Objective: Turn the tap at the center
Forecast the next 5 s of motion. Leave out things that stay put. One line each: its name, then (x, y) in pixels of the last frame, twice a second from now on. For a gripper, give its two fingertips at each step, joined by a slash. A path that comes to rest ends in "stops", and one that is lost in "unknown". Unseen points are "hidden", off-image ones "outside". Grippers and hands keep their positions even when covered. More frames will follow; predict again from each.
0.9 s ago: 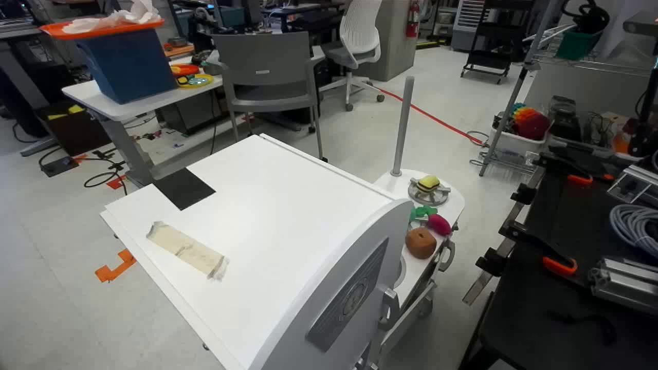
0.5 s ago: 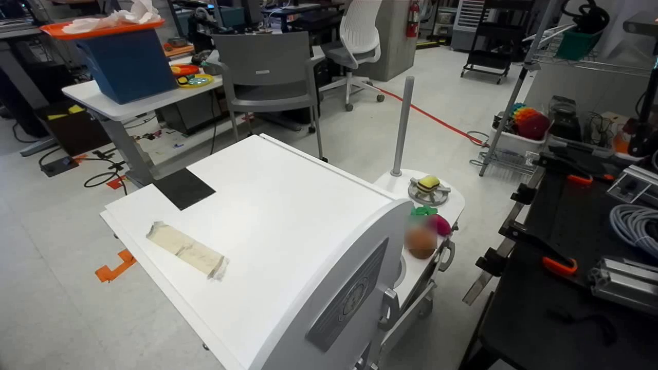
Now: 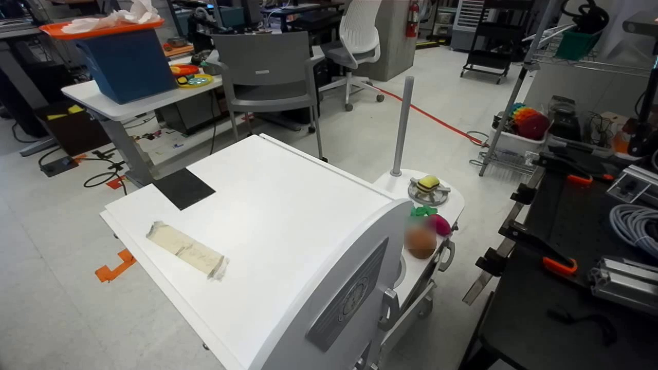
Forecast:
black robot gripper: outside outside outside (417, 167)/(417, 157) (387, 193)/(390, 181) (373, 208)/(377, 195) (365, 217)/(369, 204) (361, 224)/(365, 210) (364, 226)/(368, 212) (369, 228)/(373, 214) (375, 227)/(378, 214)

